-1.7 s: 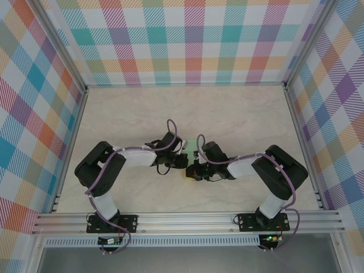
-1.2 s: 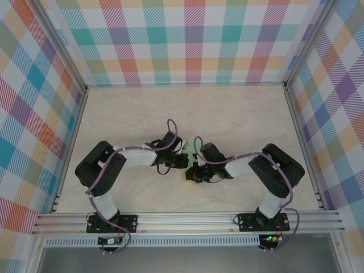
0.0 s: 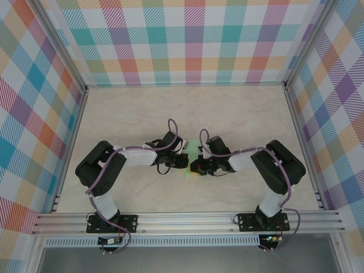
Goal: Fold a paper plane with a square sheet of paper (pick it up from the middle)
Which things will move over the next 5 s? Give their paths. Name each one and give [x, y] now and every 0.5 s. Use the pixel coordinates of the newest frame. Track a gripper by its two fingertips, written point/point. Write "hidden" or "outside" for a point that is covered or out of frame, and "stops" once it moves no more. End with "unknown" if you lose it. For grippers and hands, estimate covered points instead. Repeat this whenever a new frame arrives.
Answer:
robot's left gripper: [186, 164]/[186, 164] [186, 164]/[186, 164] [186, 164]/[186, 164] [187, 164]/[187, 164] [187, 164]/[187, 164] [187, 164]/[187, 164] [187, 164]/[187, 164] [187, 164]/[187, 164] [179, 157]/[183, 157] [195, 166]/[196, 165] [193, 171]/[195, 171]
robot's right gripper: [189, 171]/[189, 171] [191, 160]/[191, 160] [193, 164]/[193, 164] [196, 159]/[196, 159] [199, 159]/[199, 159] [200, 156]/[200, 156] [200, 153]/[201, 153] [198, 158]/[198, 158] stops

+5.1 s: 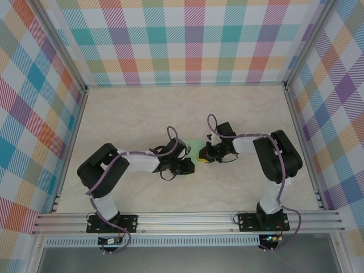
robot's left gripper: [192, 171]/[194, 171] [187, 175]/[188, 175] [188, 171]/[190, 171] [189, 175]/[191, 175] [183, 179]/[184, 179] [190, 167]/[191, 167] [189, 169]/[189, 169] [189, 169]/[189, 169] [188, 170]/[188, 170] [180, 177]/[181, 177] [183, 168]/[185, 168]
robot's right gripper: [199, 159]/[199, 159] [199, 159]/[199, 159] [199, 159]/[199, 159] [199, 159]/[199, 159] [199, 159]/[199, 159] [199, 158]/[199, 158] [198, 155]/[198, 155] [193, 163]/[193, 163] [203, 152]/[203, 153] [204, 148]/[207, 150] [198, 161]/[202, 165]

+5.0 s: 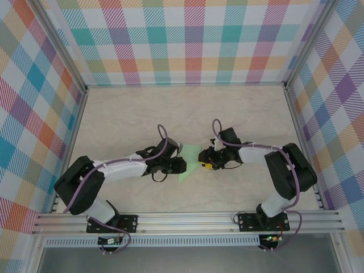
robot's left gripper: [183, 168]/[185, 168] [182, 168]/[183, 168] [182, 168]/[184, 168] [181, 167]/[182, 167] [181, 167]/[182, 167] [180, 166]/[182, 165] [178, 164]/[185, 164] [183, 171]/[191, 174] [180, 171]/[187, 173] stops
robot's right gripper: [198, 161]/[203, 164] [196, 162]/[201, 166] [194, 160]/[199, 164] [196, 158]/[201, 162] [195, 159]/[200, 163] [192, 153]/[197, 157] [191, 149]/[196, 153] stops

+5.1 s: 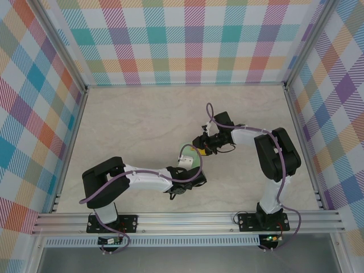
robot's right gripper: [191, 149]/[194, 152] [191, 149]/[194, 152] [191, 149]/[194, 152] [194, 147]/[199, 150] [201, 146]/[207, 150] [197, 155]/[199, 157] [191, 159]/[192, 160] [186, 158]/[187, 159] [183, 156]/[185, 157] stops

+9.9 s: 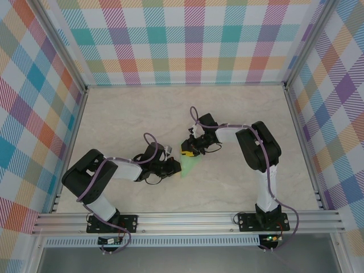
robot's left gripper: [181, 170]/[182, 169] [181, 170]/[183, 169] [182, 171]/[184, 170] [182, 173]/[183, 173] [183, 173]/[184, 173] [184, 174]/[184, 174] [184, 174]/[185, 174] [184, 176]/[185, 176] [183, 177]/[183, 177] [179, 169]/[180, 168] [187, 164]/[188, 163]

